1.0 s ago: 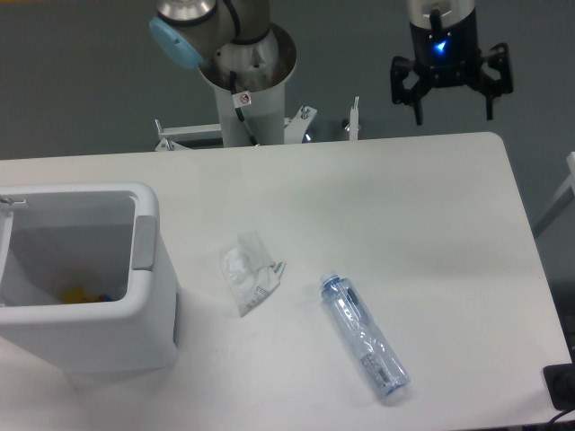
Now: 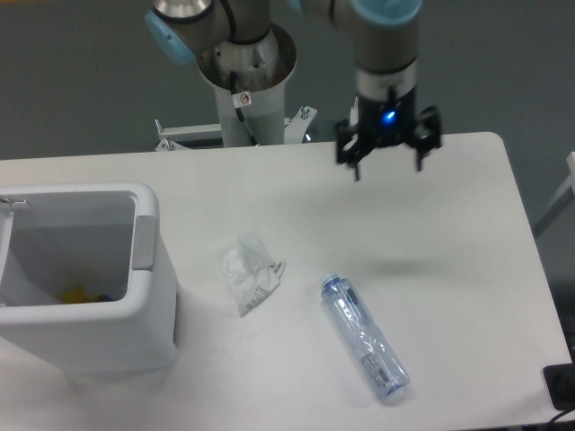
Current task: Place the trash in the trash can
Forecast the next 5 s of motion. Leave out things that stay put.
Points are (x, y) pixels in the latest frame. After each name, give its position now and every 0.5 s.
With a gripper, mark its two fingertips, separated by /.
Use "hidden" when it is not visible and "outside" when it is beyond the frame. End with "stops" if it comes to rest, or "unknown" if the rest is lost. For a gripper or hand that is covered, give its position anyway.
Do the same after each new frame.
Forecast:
crumpled white plastic wrapper: (251, 274) (251, 274) (251, 274) (250, 275) (234, 276) (174, 264) (114, 252) (58, 248) (54, 267) (92, 290) (101, 295)
gripper: (422, 162)/(365, 172) (321, 233)/(272, 241) (272, 250)/(225, 254) (263, 254)/(249, 256) (260, 256)/(260, 256) (299, 278)/(299, 278) (225, 236)/(225, 236) (62, 218)/(62, 218) (88, 234)/(22, 218) (91, 225)/(16, 207) (292, 246)/(228, 256)

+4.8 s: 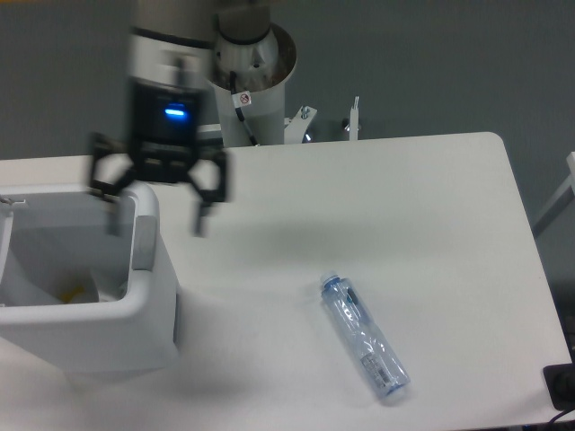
clear plastic bottle: (365, 338) (365, 338) (365, 338) (365, 338) (365, 339) (365, 340) (365, 340) (370, 339) (361, 331) (300, 304) (222, 301)
gripper: (187, 229)/(110, 226) (377, 279)/(326, 302) (400, 316)/(357, 341) (386, 323)/(341, 339) (394, 341)/(348, 356) (390, 349)/(351, 363) (387, 350)/(355, 361) (389, 348)/(359, 359) (397, 355)/(361, 366) (321, 310)/(265, 309) (78, 278)/(15, 262)

